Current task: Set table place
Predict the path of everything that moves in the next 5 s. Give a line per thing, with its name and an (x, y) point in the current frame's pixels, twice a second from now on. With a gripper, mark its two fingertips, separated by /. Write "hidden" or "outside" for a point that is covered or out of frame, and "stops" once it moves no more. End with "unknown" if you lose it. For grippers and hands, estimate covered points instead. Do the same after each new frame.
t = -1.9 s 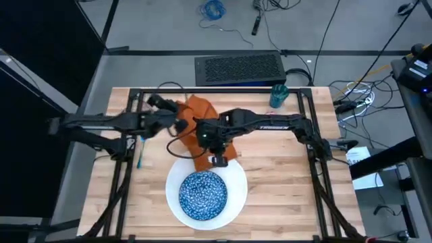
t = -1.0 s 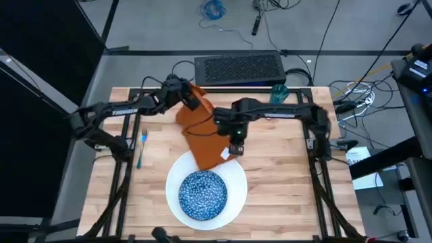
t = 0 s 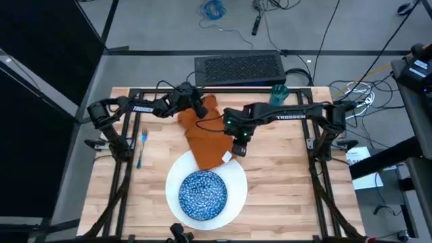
left gripper: (204, 105)/(201, 101) (198, 109)/(199, 98) (186, 116)/(188, 103) (182, 119)/(184, 106) (181, 117)/(183, 108) (182, 114)/(183, 110) (180, 107)/(180, 105) (169, 105)/(169, 103) (165, 106)/(164, 103) (169, 115)/(168, 107) (182, 142)/(184, 131)
right gripper: (231, 136)/(231, 133) (233, 134)/(234, 128) (229, 132)/(232, 121) (229, 132)/(232, 121) (229, 132)/(232, 121) (229, 132)/(232, 121) (229, 132)/(232, 121) (229, 132)/(232, 120) (229, 132)/(232, 121) (230, 133)/(232, 120) (233, 124)/(235, 112)

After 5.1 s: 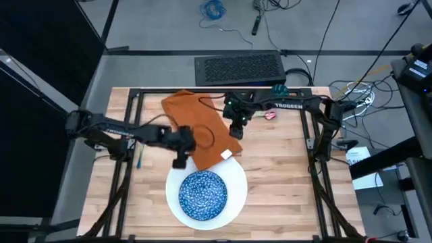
left gripper: (185, 148)/(187, 136) (190, 162)/(194, 152) (192, 166)/(197, 156) (195, 170)/(200, 160) (196, 169)/(200, 162) (195, 163)/(197, 160) (193, 158)/(195, 155) (193, 157)/(194, 155) (192, 157)/(194, 154) (192, 156)/(193, 153) (191, 153)/(192, 151)
right gripper: (234, 122)/(236, 110) (236, 122)/(238, 109) (236, 121)/(238, 109) (236, 120)/(238, 108) (235, 123)/(237, 110) (235, 134)/(234, 122) (236, 146)/(233, 134) (236, 148)/(232, 138) (234, 148)/(231, 141) (231, 146)/(230, 143) (230, 144)/(229, 142)

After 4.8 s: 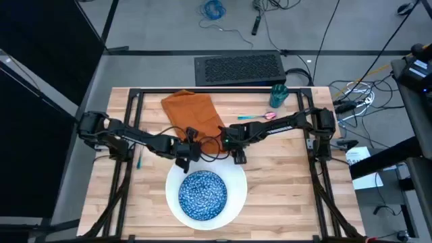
orange cloth napkin: (197, 124) (197, 123) (197, 123) (198, 126) (196, 121) (193, 117) (192, 115) (190, 114) (188, 113) stops
left gripper: (191, 154)/(192, 151) (190, 153)/(191, 150) (189, 152)/(191, 149) (194, 156)/(196, 153) (192, 142)/(193, 139) (179, 123)/(179, 121) (169, 111)/(168, 109) (165, 109)/(165, 106) (162, 107)/(162, 104) stops
right gripper: (230, 144)/(229, 142) (229, 144)/(228, 142) (231, 144)/(230, 141) (232, 137)/(232, 135) (225, 123)/(224, 121) (218, 111)/(218, 109) (206, 100)/(206, 98) (204, 98)/(203, 95) (201, 95)/(200, 93) stops

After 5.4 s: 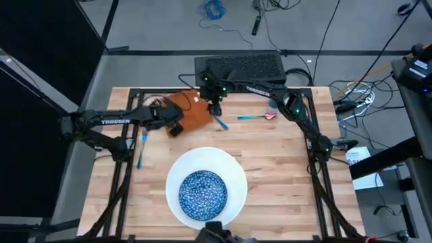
orange cloth napkin: (186, 112) (185, 111) (184, 111) (184, 111) (184, 111) (184, 111) (184, 111) (184, 111) (184, 112) (185, 115) (187, 121)
left gripper: (163, 109)/(159, 103) (166, 122)/(162, 114) (169, 127)/(165, 119) (172, 132)/(169, 125) (174, 137)/(169, 128) (173, 131)/(168, 124) (171, 121)/(168, 118) (170, 117)/(169, 116) stops
right gripper: (205, 98)/(202, 90) (215, 94)/(212, 84) (229, 87)/(228, 75) (239, 79)/(239, 68) (236, 84)/(235, 73) (219, 103)/(217, 91) (207, 120)/(203, 107) (203, 125)/(199, 113) (204, 123)/(202, 117) (205, 126)/(204, 123) (208, 132)/(206, 129)

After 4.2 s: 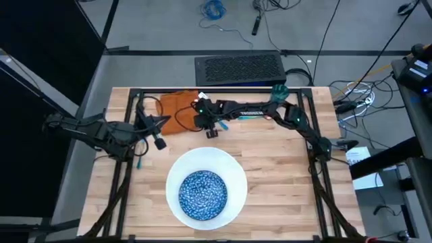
orange cloth napkin: (184, 112) (186, 118) (188, 123) (190, 127) (191, 127) (191, 127) (191, 127) (191, 127) (189, 126) (191, 126) (193, 127)
right gripper: (204, 122)/(203, 119) (206, 128)/(205, 125) (209, 134)/(207, 131) (214, 136)/(210, 130) (219, 137)/(214, 128) (220, 139)/(215, 130) (219, 139)/(215, 131) (216, 137)/(213, 132) (211, 136)/(210, 133) (213, 132)/(211, 129) (209, 125)/(207, 123)

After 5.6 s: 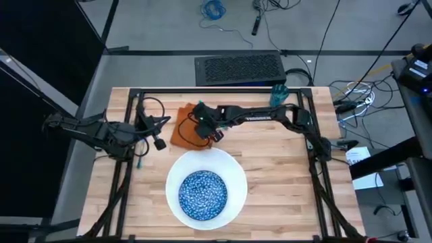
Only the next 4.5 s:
left gripper: (171, 118)/(169, 117) (170, 117)/(168, 116) (169, 117)/(167, 115) (169, 117)/(167, 115) (170, 118)/(168, 117) (171, 119)/(169, 118) (179, 120)/(177, 118) (202, 107)/(200, 105) (213, 106)/(211, 103) (213, 111)/(211, 105)
right gripper: (203, 125)/(201, 122) (199, 124)/(197, 121) (195, 123)/(193, 120) (198, 118)/(196, 114) (213, 108)/(211, 100) (227, 97)/(226, 86) (239, 103)/(243, 95) (238, 120)/(239, 114) (246, 119)/(246, 112) (257, 115)/(257, 107)

